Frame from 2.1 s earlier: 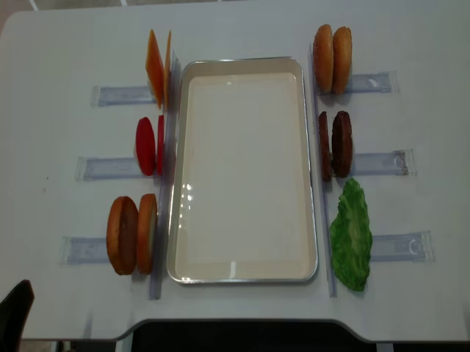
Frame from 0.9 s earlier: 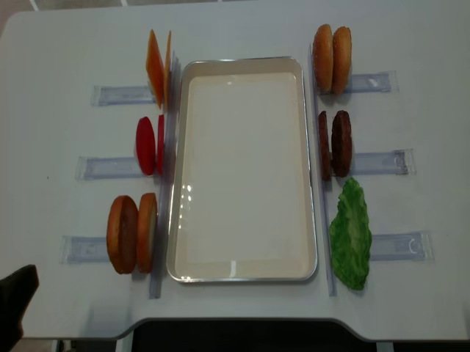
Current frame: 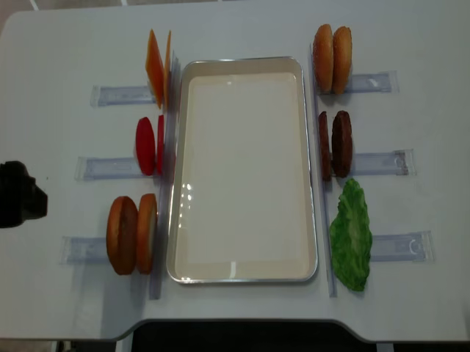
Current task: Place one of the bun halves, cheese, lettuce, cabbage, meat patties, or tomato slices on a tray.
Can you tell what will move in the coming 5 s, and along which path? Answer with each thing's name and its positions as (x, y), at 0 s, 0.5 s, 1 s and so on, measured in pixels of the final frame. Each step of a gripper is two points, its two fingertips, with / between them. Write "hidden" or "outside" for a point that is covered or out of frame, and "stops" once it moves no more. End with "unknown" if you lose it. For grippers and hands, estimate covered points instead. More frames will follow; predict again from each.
bun half with pale cut face: (148, 234) (148, 234) (148, 234) (148, 234) (148, 234) (147, 235) (145, 236) (144, 237) (138, 234) (157, 214) (205, 191)
robot's left gripper: outside/(41, 186) (0, 184)/(45, 176) (48, 193)/(94, 188) (99, 199)/(144, 196) (119, 205)/(162, 203) (126, 209)/(168, 207) (133, 217)/(174, 217) (137, 224)/(151, 224) (131, 220)/(142, 221) (137, 203)/(149, 203) (206, 178)/(216, 176)

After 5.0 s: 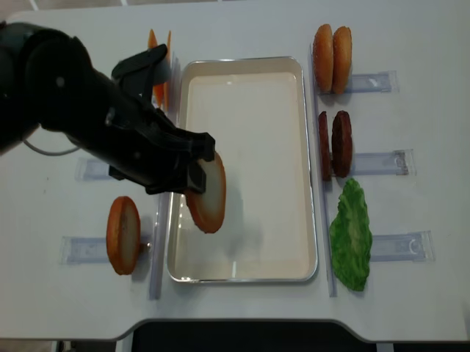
bun half with pale cut face: (205, 191) (232, 191) (246, 195) (248, 195) (243, 199) (239, 207) (236, 212) stops
robot's left gripper: (206, 178)/(216, 176) (235, 181)/(244, 178) (249, 185)/(257, 182) (249, 186)/(257, 183) (235, 195)/(268, 183) (220, 210)/(258, 199) (189, 200)/(232, 197) (136, 172)/(182, 177) (81, 140)/(129, 140) (13, 133)/(64, 130) outside/(29, 217)

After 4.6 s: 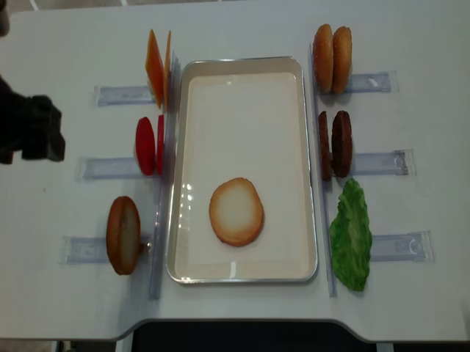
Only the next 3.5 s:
robot's left gripper: (7, 140)/(59, 136) outside/(29, 225) outside/(6, 256) outside/(2, 255) outside/(36, 254) outside/(38, 254) outside/(27, 247) outside/(27, 248)

